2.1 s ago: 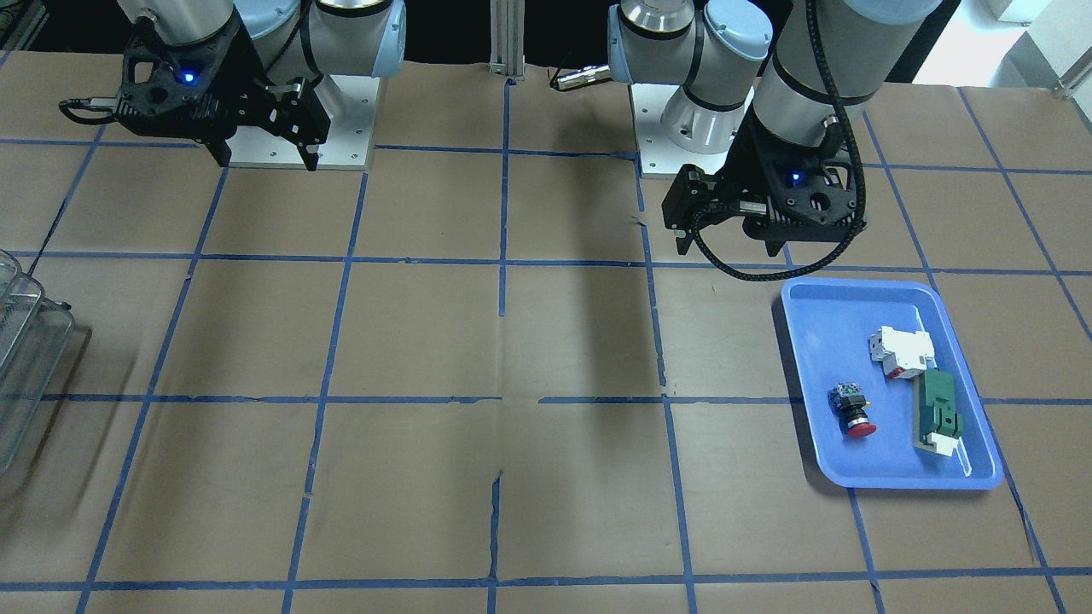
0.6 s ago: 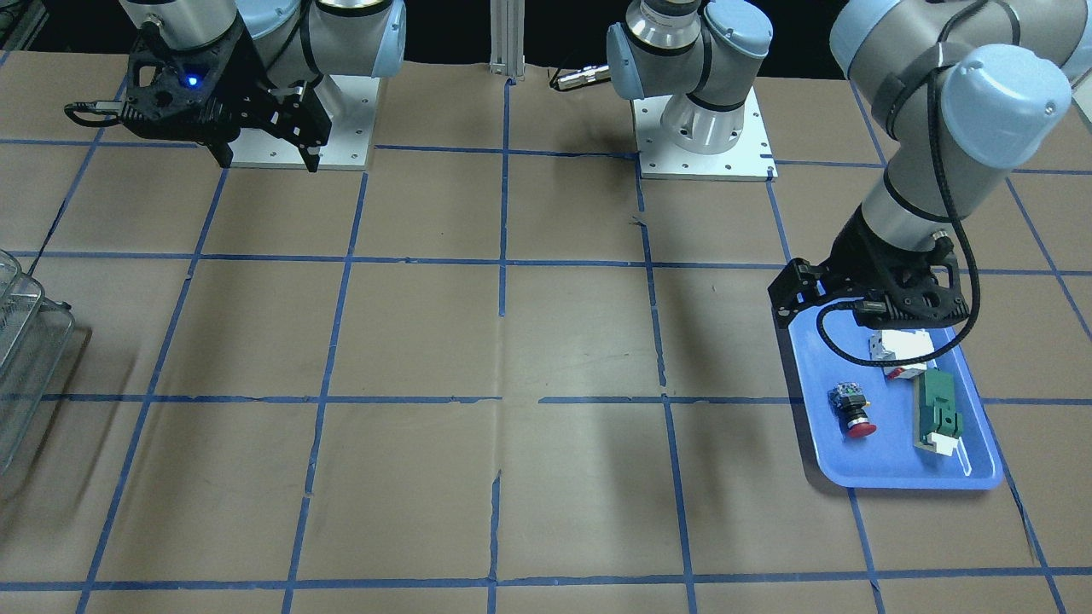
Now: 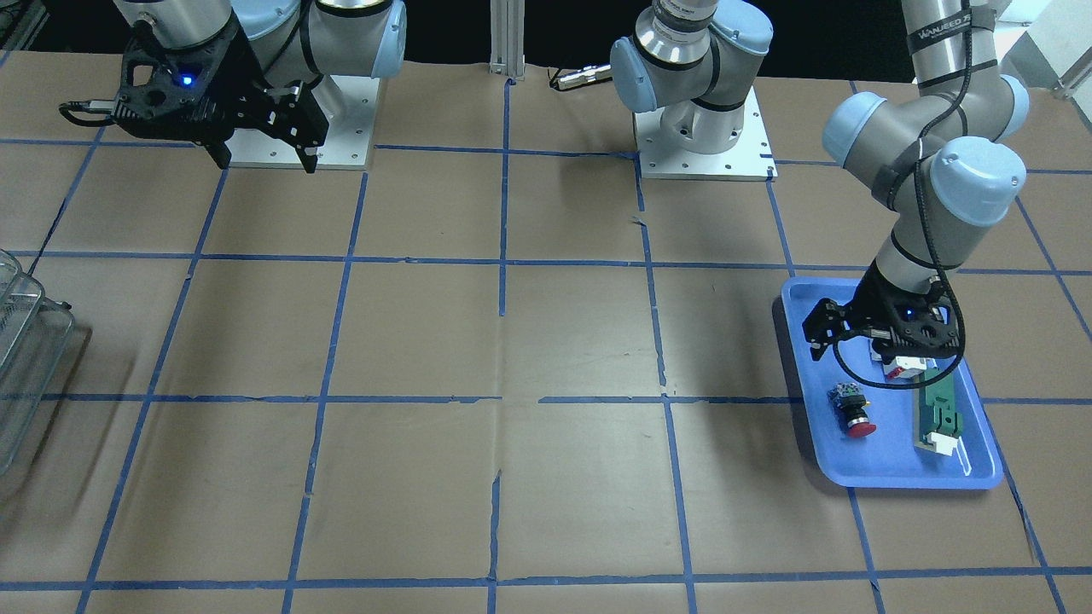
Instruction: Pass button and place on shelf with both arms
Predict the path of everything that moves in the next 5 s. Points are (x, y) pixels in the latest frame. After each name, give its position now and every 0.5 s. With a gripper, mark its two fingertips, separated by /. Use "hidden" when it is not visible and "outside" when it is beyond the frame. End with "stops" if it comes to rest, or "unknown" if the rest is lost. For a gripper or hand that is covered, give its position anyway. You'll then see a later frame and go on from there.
red push button: (853, 411) (853, 411) (853, 411) (852, 413) (851, 417) (848, 419) (756, 392) (652, 350) (556, 294) (500, 251) (475, 216)
robot's left gripper: (878, 360)/(814, 357) (884, 371)/(829, 378) (870, 378)/(820, 384) (865, 386)/(820, 388) (856, 392)/(833, 392) (855, 399)/(830, 394) (803, 396)/(779, 382) (678, 357)/(665, 338) (582, 308)/(577, 288) (518, 274)/(517, 254) (502, 236)/(503, 216)
robot's right gripper: (312, 168)/(232, 163) (312, 168)/(231, 164) (313, 168)/(232, 163) (310, 175)/(232, 166) (290, 192)/(233, 165) (297, 192)/(253, 158) (327, 187)/(292, 150) (345, 219)/(318, 184) (351, 240)/(331, 204) (366, 240)/(348, 200) (388, 225)/(368, 182)

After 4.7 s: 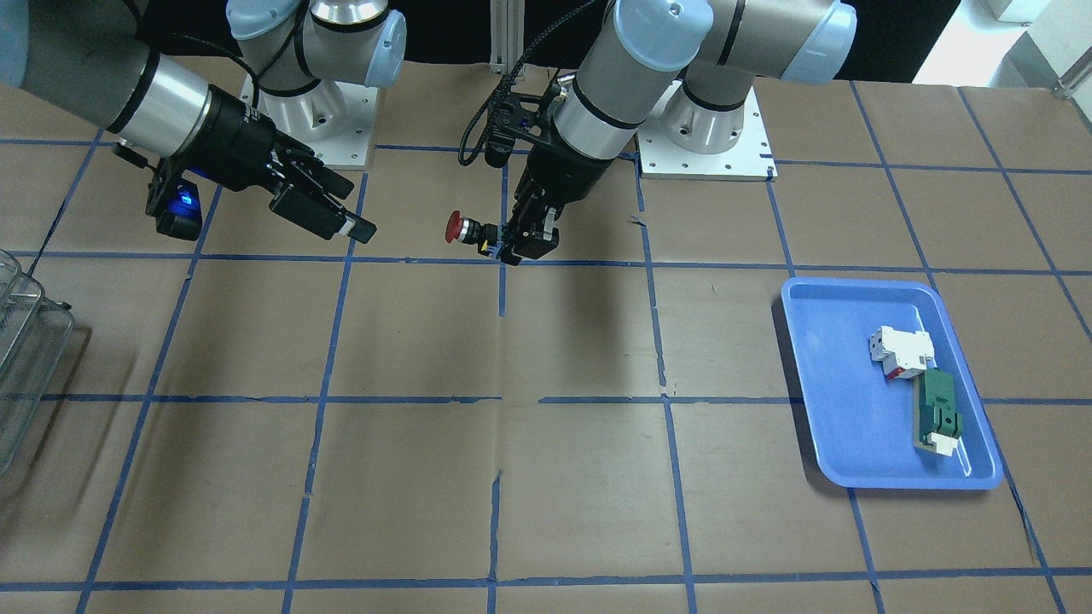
red push button: (479, 234) (471, 204) (464, 184) (459, 183) (454, 183) (449, 182) (444, 180) stops
robot's left gripper: (507, 260)/(508, 239) (500, 225)/(501, 205) (493, 215)/(491, 195) (485, 216)/(482, 195) (483, 214)/(480, 193) (481, 213)/(479, 192) (474, 210)/(473, 189) (473, 207)/(471, 186) stops
robot's right gripper: (376, 234)/(356, 192) (396, 218)/(376, 173) (423, 195)/(409, 148) (434, 189)/(421, 141) (435, 193)/(422, 144) (436, 197)/(424, 147) (441, 197)/(430, 148) (443, 198)/(432, 149) (446, 193)/(437, 152) (451, 183)/(447, 163) (451, 182)/(447, 162)

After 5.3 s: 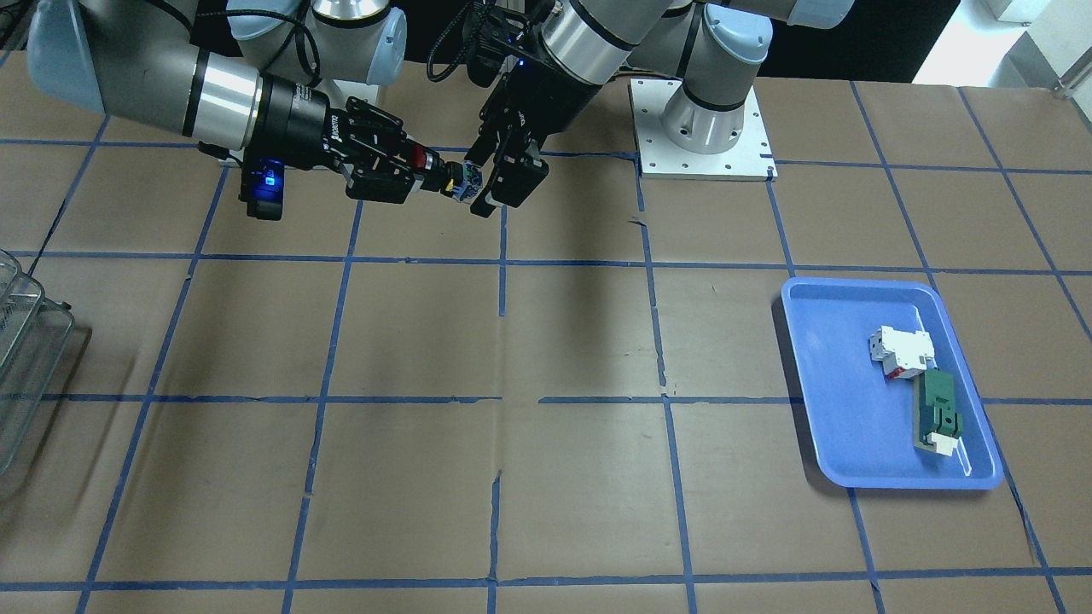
red push button: (444, 172) (396, 200) (252, 234) (104, 246) hidden hidden hidden hidden hidden hidden hidden
robot's left gripper: (477, 212)/(470, 167) (509, 214)/(495, 156) (631, 248)/(590, 189) (743, 280)/(679, 232) (780, 274)/(707, 238) (788, 263)/(712, 238) (789, 261)/(712, 239) (789, 261)/(712, 239) (796, 261)/(718, 242) (805, 261)/(727, 246) (815, 256)/(736, 247)
robot's right gripper: (451, 182)/(446, 163) (405, 208)/(400, 189) (267, 239)/(259, 225) (57, 251)/(35, 242) outside outside outside outside outside outside (160, 167)/(80, 152)

